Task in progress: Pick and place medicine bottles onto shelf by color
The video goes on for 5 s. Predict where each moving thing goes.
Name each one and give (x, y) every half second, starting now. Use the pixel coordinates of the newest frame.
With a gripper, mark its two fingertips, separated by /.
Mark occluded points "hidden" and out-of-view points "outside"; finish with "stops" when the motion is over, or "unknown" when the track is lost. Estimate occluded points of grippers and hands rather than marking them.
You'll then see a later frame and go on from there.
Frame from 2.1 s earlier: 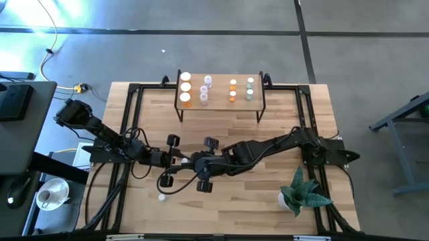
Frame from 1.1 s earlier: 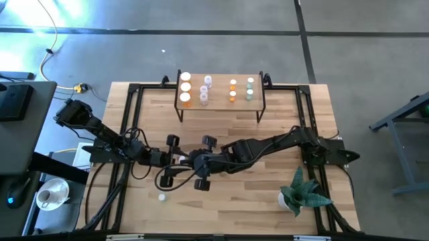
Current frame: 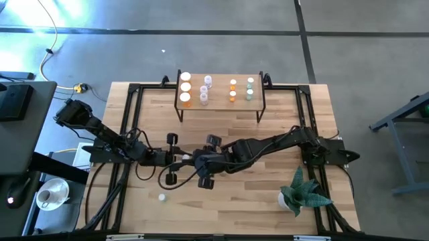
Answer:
robot's left gripper: (195, 156)/(195, 161) (196, 152)/(196, 156) (198, 158)/(198, 162) (199, 163)/(199, 167) (201, 160)/(201, 165) (202, 160)/(202, 164) (202, 158)/(202, 164) (202, 155)/(202, 163) (197, 145)/(200, 157) (193, 152)/(195, 165) (190, 155)/(192, 168)
robot's right gripper: (196, 166)/(198, 158) (216, 162)/(217, 153) (209, 165)/(208, 156) (196, 170)/(195, 160) (194, 168)/(194, 157) (196, 167)/(195, 156) (196, 165)/(195, 158) (196, 165)/(195, 159) (200, 150)/(201, 144) (217, 127)/(219, 122) (227, 118)/(229, 113)

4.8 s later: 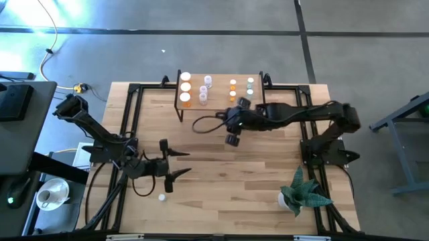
robot's left gripper: (190, 155)/(192, 168) (190, 154)/(192, 167) (190, 154)/(192, 167) (190, 154)/(192, 167) (190, 154)/(192, 167) (190, 154)/(192, 167) (190, 154)/(192, 167) (190, 154)/(192, 167) (190, 155)/(192, 168) (192, 142)/(193, 154) (182, 122)/(185, 133)
robot's right gripper: (223, 124)/(225, 119) (228, 104)/(230, 100) (232, 104)/(235, 101) (231, 104)/(234, 101) (229, 103)/(232, 99) (230, 102)/(233, 99) (230, 103)/(233, 98) (228, 98)/(233, 94) (225, 100)/(229, 95) (216, 88)/(220, 82) (205, 78)/(208, 72)

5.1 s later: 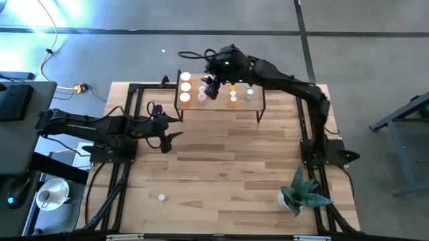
robot's left gripper: (181, 121)/(183, 132) (179, 122)/(182, 133) (179, 122)/(182, 133) (179, 122)/(182, 133) (179, 122)/(182, 133) (179, 122)/(182, 133) (179, 122)/(182, 133) (179, 122)/(182, 132) (179, 122)/(182, 132) (179, 122)/(182, 133) (176, 132)/(178, 143)
robot's right gripper: (202, 79)/(205, 73) (195, 87)/(197, 81) (195, 88)/(197, 82) (198, 87)/(201, 81) (204, 86)/(206, 80) (198, 92)/(200, 86) (194, 95)/(196, 89) (196, 95)/(198, 89) (201, 95)/(203, 88) (204, 96)/(206, 90) (217, 119)/(218, 113)

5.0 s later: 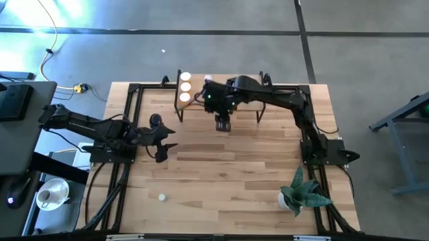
green medicine bottle: (163, 198) (163, 198) (163, 198) (163, 198) (163, 198) (163, 198) (164, 198) (165, 197) (168, 192) (171, 187) (173, 184)
robot's left gripper: (176, 132)/(178, 143) (169, 150)/(170, 161) (161, 165)/(161, 176) (155, 182)/(152, 192) (158, 183)/(155, 193) (161, 187)/(158, 197) (166, 189)/(163, 200) (167, 191)/(165, 200) (171, 188)/(170, 194) (174, 184)/(173, 190) (175, 183)/(174, 187)
robot's right gripper: (217, 119)/(218, 113) (228, 141)/(228, 134) (229, 153)/(229, 146) (224, 153)/(224, 146) (219, 153)/(219, 145) (213, 151)/(213, 144) stops

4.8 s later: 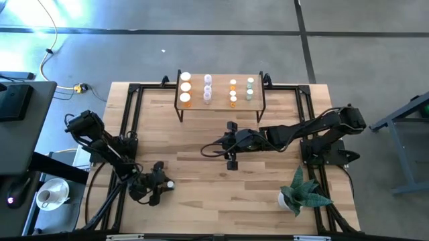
green medicine bottle: (171, 185) (176, 182) (189, 178) (201, 173) (207, 168) (208, 166) (208, 165) (208, 164) (210, 161) (221, 142) (236, 121)
robot's left gripper: (174, 183)/(174, 189) (179, 181)/(179, 185) (195, 179)/(194, 183) (205, 173)/(204, 177) (211, 166)/(210, 170) (212, 163)/(212, 168) (213, 161)/(213, 166) (214, 160)/(214, 164) (214, 157)/(213, 164) (212, 155)/(211, 165) (211, 158)/(210, 167)
robot's right gripper: (213, 151)/(213, 144) (213, 155)/(213, 148) (210, 165)/(210, 157) (208, 171)/(207, 163) (207, 172)/(205, 164) (207, 167)/(206, 160) (208, 166)/(208, 159) (208, 164)/(208, 159) (209, 163)/(208, 158) (214, 148)/(215, 142) (236, 118)/(238, 113)

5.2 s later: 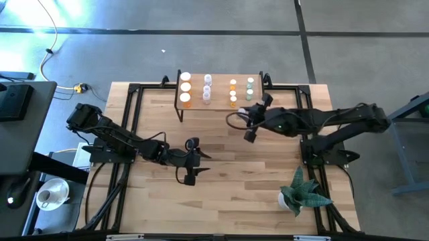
green medicine bottle: (242, 114) (251, 109) (251, 106) stops
robot's left gripper: (211, 158)/(210, 168) (210, 158)/(210, 168) (211, 158)/(210, 167) (211, 158)/(210, 167) (211, 158)/(210, 168) (211, 158)/(210, 167) (198, 144)/(197, 154) (182, 139)/(182, 149) (180, 144)/(179, 153) (181, 138)/(180, 146) (177, 128)/(176, 136)
robot's right gripper: (238, 114)/(240, 110) (246, 109)/(249, 105) (246, 104)/(249, 101) (246, 103)/(249, 100) (246, 103)/(249, 100) (246, 102)/(250, 98) (259, 102)/(262, 97) (269, 125)/(270, 119) (275, 139)/(274, 132) (272, 143)/(272, 136) (272, 138)/(273, 131)

